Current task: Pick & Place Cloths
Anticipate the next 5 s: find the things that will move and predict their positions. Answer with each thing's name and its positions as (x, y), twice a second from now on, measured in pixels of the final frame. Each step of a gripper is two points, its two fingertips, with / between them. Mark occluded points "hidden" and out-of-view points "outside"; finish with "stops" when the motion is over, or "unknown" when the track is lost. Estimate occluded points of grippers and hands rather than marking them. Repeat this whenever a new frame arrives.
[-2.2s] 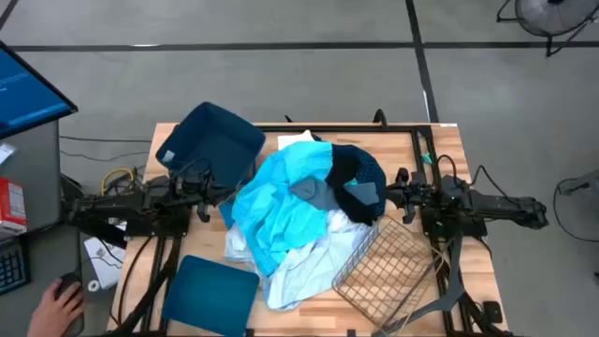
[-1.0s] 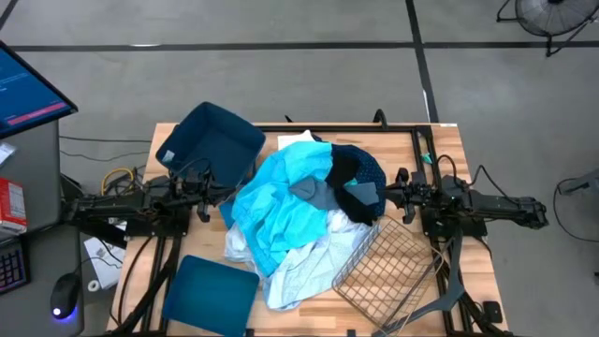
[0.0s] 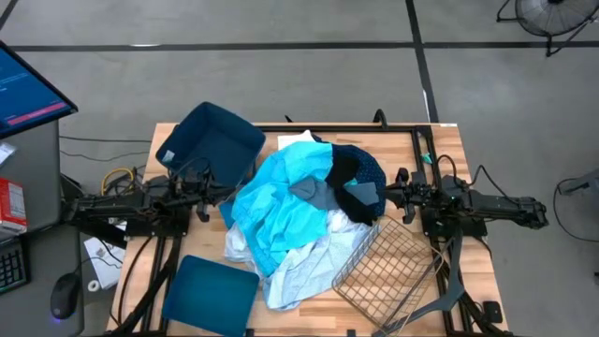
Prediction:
black sock: (348, 189) (348, 189) (348, 189) (348, 189) (348, 189) (348, 189) (348, 189) (348, 189) (349, 190) (345, 187) (335, 179)
robot's left gripper: (236, 189)/(236, 189) (234, 185)/(234, 185) (220, 164)/(220, 164) (191, 152)/(191, 152) (236, 153)/(236, 153) (268, 165)/(268, 165) (270, 170)/(270, 170) (270, 176)/(272, 184) (270, 174)/(273, 184) (270, 174)/(273, 182) (280, 165)/(282, 179)
robot's right gripper: (376, 191)/(376, 190) (376, 191)/(376, 190) (376, 191)/(376, 190) (376, 188)/(376, 188) (392, 175)/(392, 174) (377, 160)/(377, 160) (357, 178)/(358, 177) (336, 197)/(345, 187) (336, 191)/(341, 185) (340, 181)/(340, 181) (338, 166)/(338, 166)

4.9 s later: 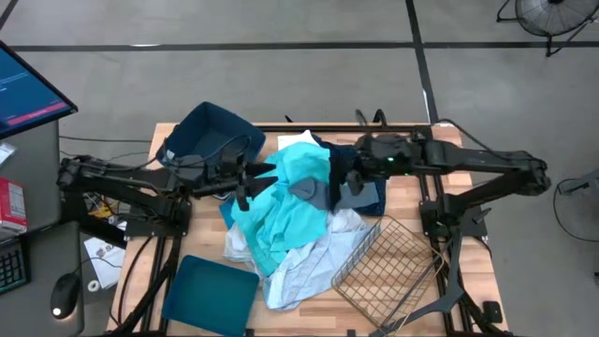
black sock: (338, 178) (326, 191) (319, 204) (314, 206) (307, 207) (299, 206) (247, 226) (216, 269) (213, 284) (213, 288) (213, 292)
robot's left gripper: (277, 167)/(279, 178) (289, 172)/(291, 192) (293, 181)/(292, 202) (306, 186)/(305, 209) (314, 189)/(314, 210) (309, 199)/(309, 200) (246, 220)/(246, 220) (229, 268)/(229, 268) (222, 277)/(222, 277) (220, 293)/(220, 299) (218, 293)/(217, 313)
robot's right gripper: (338, 166)/(338, 166) (331, 182)/(331, 182) (319, 198)/(319, 198) (310, 199)/(310, 199) (305, 198)/(305, 198) (303, 196)/(303, 195) (333, 198)/(332, 191) (343, 213)/(342, 205) (349, 224)/(348, 217) (354, 223)/(355, 215) (341, 237)/(343, 220)

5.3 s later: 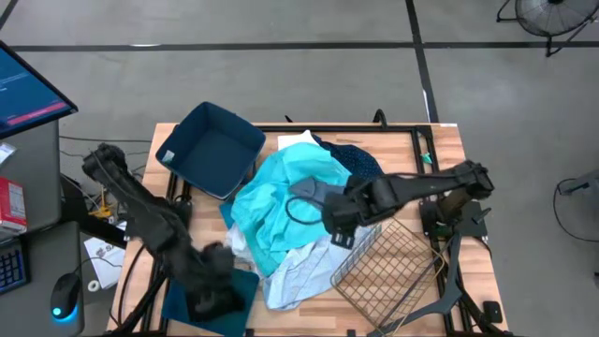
gray sock: (332, 194) (332, 194) (332, 194) (333, 194) (334, 193) (336, 185) (337, 181) (348, 173) (355, 168) (349, 172) (344, 182)
turquoise shorts: (283, 204) (283, 204) (283, 204) (283, 204) (286, 204) (293, 204) (294, 203) (303, 199) (312, 197) (306, 200) (300, 204)
robot's left gripper: (233, 277)/(231, 296) (237, 219)/(228, 243) (241, 226)/(233, 251) (240, 221)/(232, 247) (245, 211)/(242, 236) (301, 210)/(303, 231) (310, 209)/(314, 223) (301, 206)/(301, 206) (301, 202)/(301, 204) (300, 177)/(306, 195) (310, 175)/(319, 194)
robot's right gripper: (335, 219)/(340, 202) (314, 210)/(316, 195) (317, 211)/(318, 196) (324, 207)/(325, 197) (334, 199)/(334, 199) (334, 187)/(334, 187) (329, 183)/(329, 183) (350, 174)/(350, 173) (359, 166)/(359, 165) (348, 169)/(349, 168) (337, 180)/(338, 179)

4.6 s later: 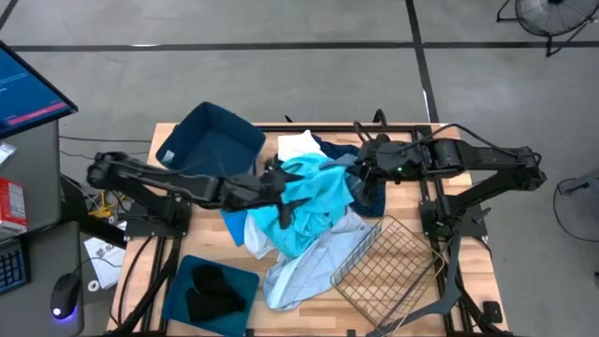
gray sock: (347, 173) (343, 184) (348, 196) (354, 208) (362, 217) (362, 217) (362, 217) (355, 207) (339, 190) (323, 186) (314, 191)
robot's left gripper: (306, 180)/(312, 199) (310, 172)/(319, 188) (311, 191)/(311, 191) (306, 193)/(306, 193) (289, 195)/(290, 204) (277, 185)/(279, 204) (276, 192)/(277, 210) (276, 193)/(277, 211) (286, 184)/(285, 205) (310, 188)/(310, 209) (321, 190)/(321, 211)
robot's right gripper: (346, 169)/(346, 169) (337, 183)/(337, 182) (343, 185)/(344, 183) (353, 187)/(354, 184) (371, 195)/(377, 184) (362, 208)/(369, 191) (357, 216)/(361, 199) (358, 201)/(358, 201) (337, 179)/(337, 179) (308, 185)/(308, 185) (300, 186)/(300, 186)

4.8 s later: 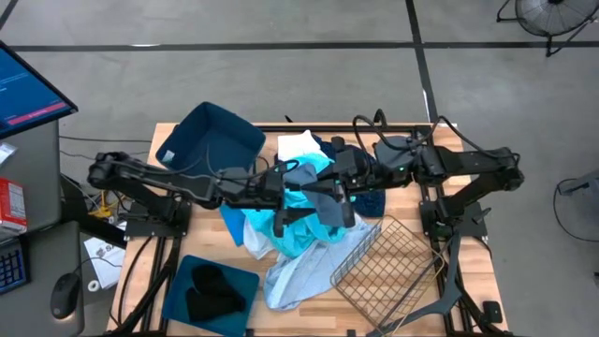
gray sock: (316, 191) (310, 191) (300, 194) (237, 249) (208, 280) (210, 287) stops
robot's left gripper: (318, 190)/(318, 210) (321, 189)/(321, 209) (303, 212)/(303, 212) (228, 258)/(228, 258) (209, 293)/(209, 293) (215, 299)/(215, 299) (211, 295)/(210, 305) (216, 283)/(216, 298) (229, 219)/(229, 234) (231, 215)/(233, 231) (236, 211)/(240, 227)
robot's right gripper: (300, 185)/(300, 185) (299, 186)/(299, 186) (311, 187)/(311, 186) (341, 198)/(340, 193) (339, 202)/(338, 197) (339, 202)/(338, 198) (341, 205)/(340, 201) (332, 209)/(332, 204) (317, 230)/(319, 211) (313, 215)/(314, 211) (316, 186)/(316, 186)

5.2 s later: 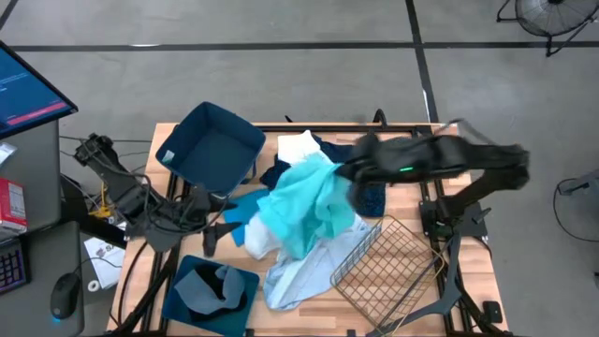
turquoise shorts: (307, 203) (373, 206) (382, 241) (378, 242) (375, 244) (377, 245) (381, 249) (382, 250) (384, 251) (384, 255) (384, 258)
robot's left gripper: (238, 206)/(242, 222) (240, 201)/(245, 216) (240, 201)/(245, 216) (239, 199)/(245, 214) stops
robot's right gripper: (331, 167)/(331, 167) (405, 169)/(405, 169) (423, 235)/(423, 235) (390, 267)/(390, 267) (380, 279)/(381, 277) (381, 294)/(386, 279) (357, 226)/(364, 210) (346, 232)/(351, 216) (347, 227)/(347, 227) (360, 230)/(360, 230) (401, 281)/(401, 280)

